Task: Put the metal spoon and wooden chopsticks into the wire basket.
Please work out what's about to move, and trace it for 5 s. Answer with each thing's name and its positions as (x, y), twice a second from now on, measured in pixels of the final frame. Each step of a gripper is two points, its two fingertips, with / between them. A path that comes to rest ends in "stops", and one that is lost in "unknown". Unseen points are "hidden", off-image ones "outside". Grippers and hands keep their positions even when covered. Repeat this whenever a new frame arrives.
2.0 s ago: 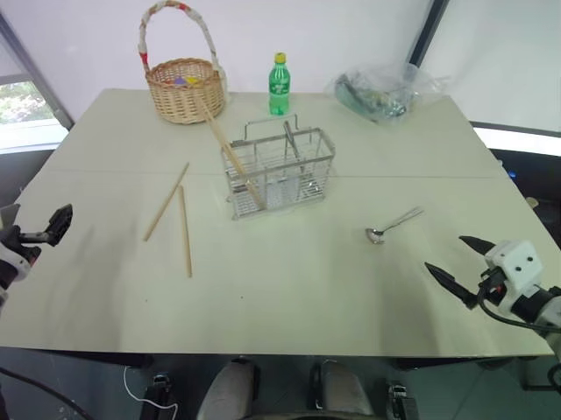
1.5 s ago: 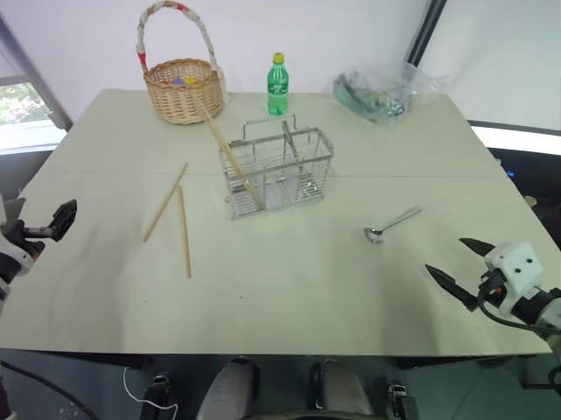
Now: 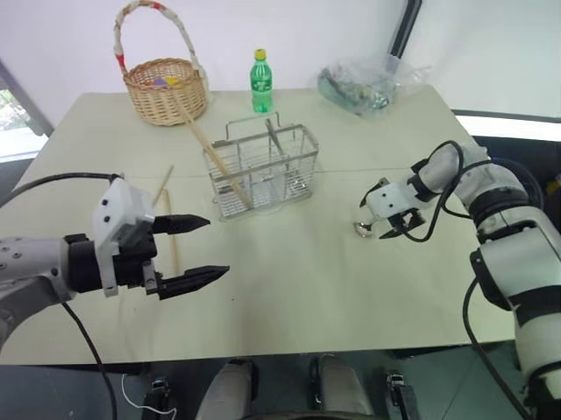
metal spoon: (379, 219) (377, 218) (378, 218) (378, 218) (379, 219) (377, 219) (373, 219) (371, 217) (338, 105) (307, 100) (289, 145)
left gripper: (230, 268)/(211, 222) (232, 252)/(208, 208) (233, 240)/(209, 197) (235, 233)/(211, 190) (234, 227)/(209, 185) (234, 223)/(208, 180) (234, 220)/(208, 178) (233, 215)/(206, 171) (223, 182)/(195, 139) (223, 172)/(194, 130) (205, 154)/(169, 118)
right gripper: (379, 238)/(359, 207) (372, 230)/(360, 213) (375, 224)/(368, 217) (374, 223)/(369, 218) (378, 225)/(371, 216) (381, 228)/(370, 208) (371, 224)/(365, 218) (368, 224)/(364, 220) (331, 113)/(332, 107) (302, 98)/(306, 92) (301, 99)/(321, 82)

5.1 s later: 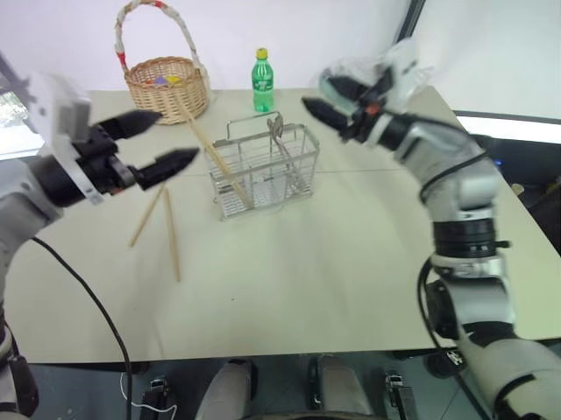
metal spoon: (286, 155) (284, 157) (288, 156) (293, 155) (295, 155) (295, 155) (295, 155) (294, 155) (297, 155) stops
wooden chopstick: (152, 206) (152, 206) (156, 204) (160, 203) (166, 176) (176, 112) (187, 48) (223, 72) (232, 109) (241, 146) (242, 146)
wooden chopstick: (173, 235) (173, 235) (176, 234) (180, 232) (181, 232) (181, 232) (181, 232) (180, 231) (182, 231) stops
left gripper: (200, 150)/(163, 115) (125, 154)/(118, 153) (152, 202)/(146, 199) (157, 209)/(152, 206) (164, 176)/(159, 173) (170, 89)/(166, 86) (177, 2)/(172, 0) (226, 43)/(212, 40) (238, 74)/(214, 68) (251, 106)/(216, 97) (212, 143)/(188, 136)
right gripper: (302, 99)/(326, 79) (359, 219)/(366, 182) (352, 252)/(364, 217) (354, 236)/(369, 203) (355, 225)/(372, 193) (357, 220)/(375, 189) (359, 214)/(378, 185) (360, 213)/(378, 183) (361, 213)/(378, 182) (362, 213)/(378, 182) (348, 244)/(357, 206)

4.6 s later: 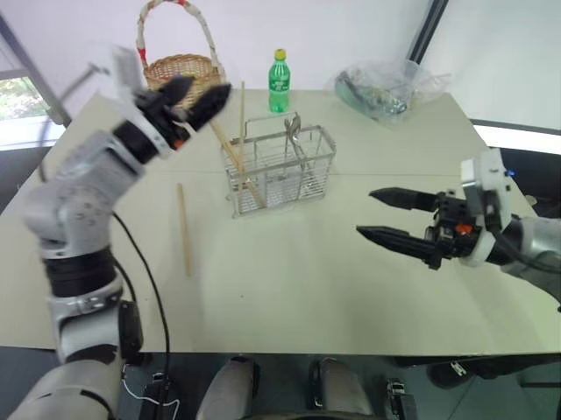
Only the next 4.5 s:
wooden chopstick: (184, 230) (185, 230) (186, 230) (179, 230) (160, 161) (142, 91) (197, 88) (211, 68) (233, 73) (256, 131)
left gripper: (231, 84)/(195, 77) (207, 157)/(186, 151) (191, 200)/(179, 195) (182, 196)/(177, 195) (150, 107)/(144, 106) (118, 18)/(112, 18) (187, 22)/(181, 20) (210, 14)/(204, 14) (236, 5)/(230, 3) (265, 56)/(233, 51)
right gripper: (356, 228)/(368, 193) (346, 248)/(354, 210) (339, 259)/(346, 220) (337, 258)/(346, 219) (346, 231)/(358, 193) (356, 205)/(370, 168) (362, 189)/(380, 156) (364, 189)/(383, 158) stops

